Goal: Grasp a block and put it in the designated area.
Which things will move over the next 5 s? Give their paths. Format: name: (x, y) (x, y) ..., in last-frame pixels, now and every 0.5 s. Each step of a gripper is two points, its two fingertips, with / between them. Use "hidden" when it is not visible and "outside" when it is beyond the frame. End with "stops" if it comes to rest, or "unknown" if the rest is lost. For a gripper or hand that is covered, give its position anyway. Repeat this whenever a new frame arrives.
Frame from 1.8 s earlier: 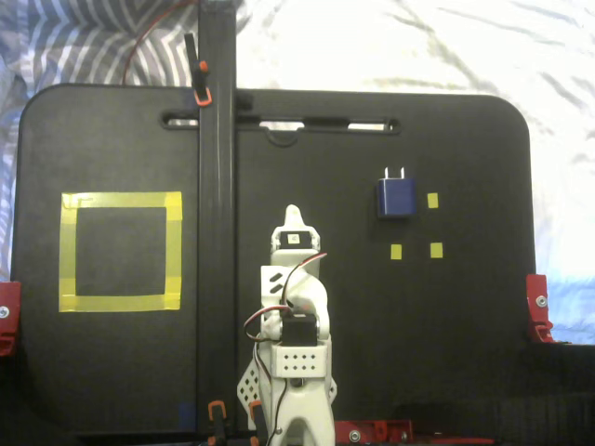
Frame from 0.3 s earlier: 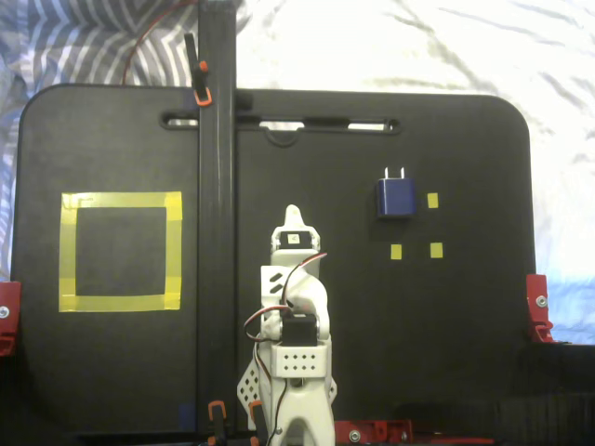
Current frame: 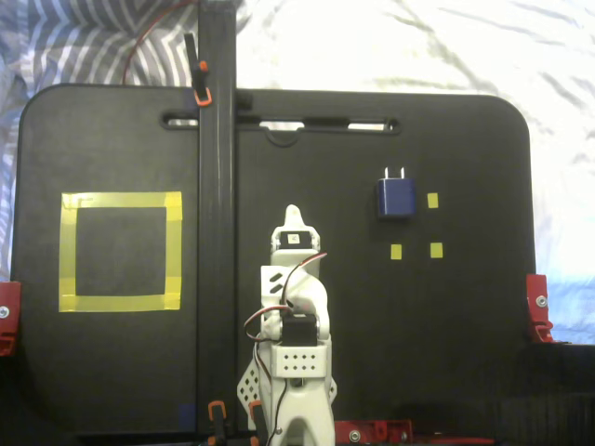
white robot gripper: (292, 206)/(292, 210) (292, 206)/(292, 210) (292, 206)/(292, 210) (295, 203)/(295, 207) (301, 190)/(303, 194) (313, 183)/(316, 186) (337, 191)/(342, 193) (369, 201)/(374, 203) (393, 203)/(398, 205) (410, 202)/(416, 203) (380, 196)/(416, 201)

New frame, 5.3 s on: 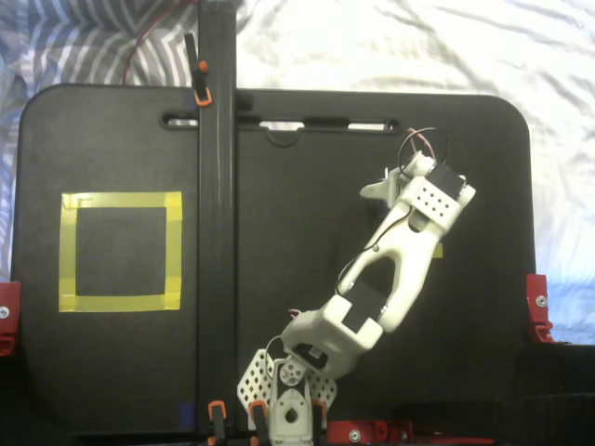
white robot gripper: (362, 192)/(416, 201) (355, 195)/(416, 200) (358, 196)/(416, 199) (374, 196)/(415, 198) (370, 194)/(411, 195) (359, 190)/(401, 189) (297, 204)/(333, 191) (235, 219)/(266, 194) (182, 239)/(207, 204) (152, 261)/(167, 221) (137, 267)/(149, 226)

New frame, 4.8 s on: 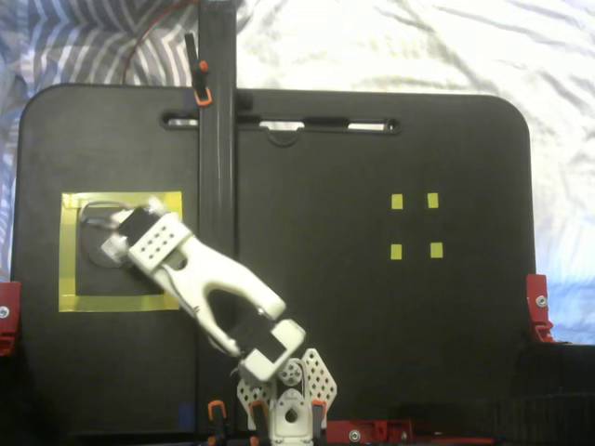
white robot gripper: (140, 267)/(153, 226) (133, 268)/(144, 228) (125, 270)/(136, 228) (116, 273)/(133, 228) (111, 274)/(133, 227) (125, 271)/(145, 223) (138, 263)/(154, 219) (165, 228)/(173, 202) (213, 169)/(218, 161) (270, 120)/(273, 122) (295, 125)/(295, 130)

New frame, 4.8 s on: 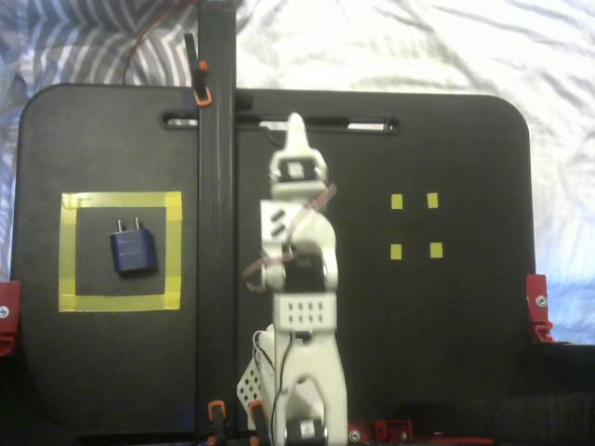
white robot gripper: (295, 114)/(295, 119) (295, 141)/(295, 146) (295, 164)/(295, 169) (289, 188)/(289, 193) (288, 201)/(288, 205) stops

